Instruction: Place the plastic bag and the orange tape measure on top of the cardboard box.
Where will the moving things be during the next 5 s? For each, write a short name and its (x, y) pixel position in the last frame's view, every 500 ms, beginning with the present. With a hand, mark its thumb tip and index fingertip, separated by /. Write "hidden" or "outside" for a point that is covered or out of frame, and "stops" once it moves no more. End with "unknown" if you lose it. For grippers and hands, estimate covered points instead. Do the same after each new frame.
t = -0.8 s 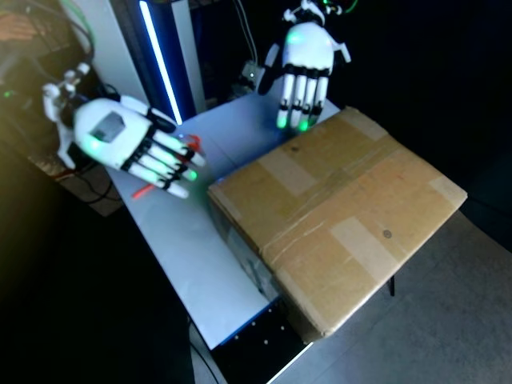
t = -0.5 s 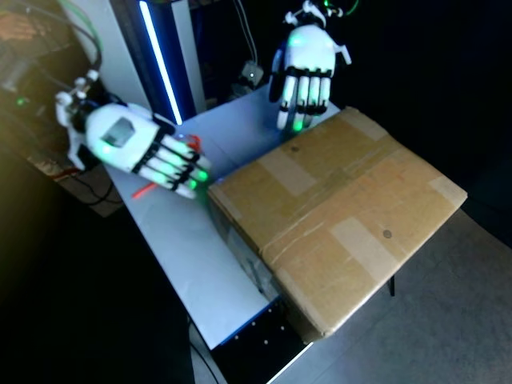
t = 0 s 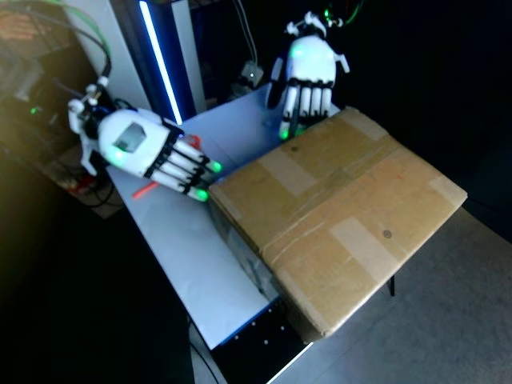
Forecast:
orange tape measure: (176, 160) (178, 161) (180, 162) (182, 163) (181, 153) (183, 134) (185, 110) (215, 110) (253, 137) (289, 161) (307, 175)
small white plastic bag: (286, 124) (287, 125) (290, 126) (298, 126) (303, 119) (310, 98) (326, 67) (344, 60) (352, 90) (353, 130) (352, 149)
white paper sheet: (243, 198) (247, 200) (249, 199) (241, 191) (230, 181) (224, 177) stops
left robot hand: (182, 136)/(220, 169) (187, 142)/(219, 175) (191, 147)/(217, 179) (192, 149)/(214, 171) (188, 139)/(209, 157) (188, 118)/(208, 137) (189, 92)/(209, 115) (221, 86)/(248, 105) (260, 113)/(287, 129) (295, 139)/(319, 155) (311, 153)/(332, 168)
right robot hand: (270, 108)/(283, 138) (269, 113)/(287, 138) (270, 118)/(290, 137) (285, 121)/(295, 136) (289, 115)/(293, 127) (293, 92)/(295, 104) (308, 61)/(310, 74) (328, 49)/(335, 65) (335, 77)/(344, 96) (335, 112)/(341, 137) (335, 130)/(342, 157)

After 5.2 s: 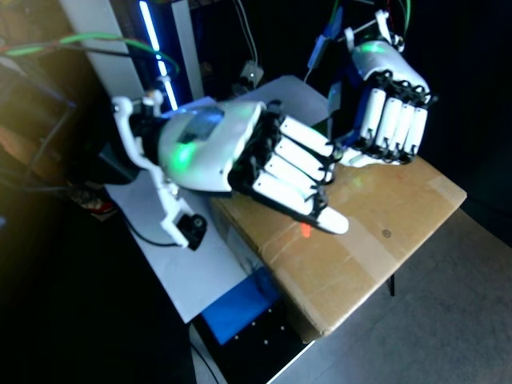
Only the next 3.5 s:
orange tape measure: (310, 181) (314, 176) (318, 175) stops
left robot hand: (314, 158)/(334, 172) (317, 153)/(348, 169) (320, 146)/(362, 146) (301, 131)/(357, 98) (253, 102)/(307, 32) (212, 68)/(209, 10) (202, 94)/(212, 0) (194, 94)/(200, 0)
right robot hand: (336, 134)/(343, 161) (333, 134)/(347, 175) (332, 121)/(376, 163) (326, 103)/(404, 116) (318, 80)/(414, 40) (322, 40)/(400, 0) outside outside

